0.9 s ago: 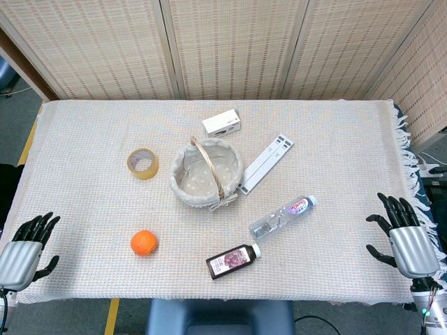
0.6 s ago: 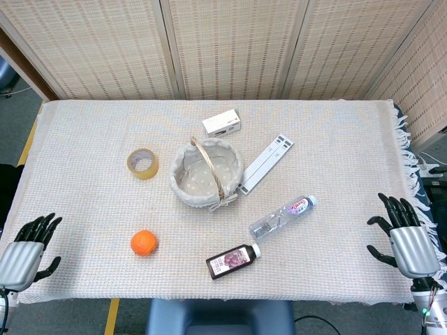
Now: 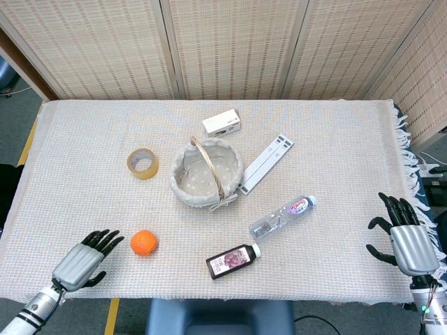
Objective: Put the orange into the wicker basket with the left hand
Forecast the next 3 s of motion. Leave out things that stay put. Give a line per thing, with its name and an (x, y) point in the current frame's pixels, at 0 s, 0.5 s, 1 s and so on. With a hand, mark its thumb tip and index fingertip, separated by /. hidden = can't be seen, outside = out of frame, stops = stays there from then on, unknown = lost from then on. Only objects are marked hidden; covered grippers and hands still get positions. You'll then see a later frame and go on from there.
orange: (144, 243) (144, 243) (145, 242) (137, 212) (163, 188) (180, 177) (197, 181)
left robot hand: (105, 272)/(124, 237) (132, 265)/(152, 233) (136, 254)/(154, 229) (131, 224)/(141, 198) (156, 200)/(168, 172) (174, 189)/(186, 162) (165, 185)/(174, 153)
right robot hand: (367, 246)/(369, 228) (368, 246)/(371, 232) (368, 246)/(372, 234) (368, 246)/(374, 237) (368, 246)/(375, 239) stops

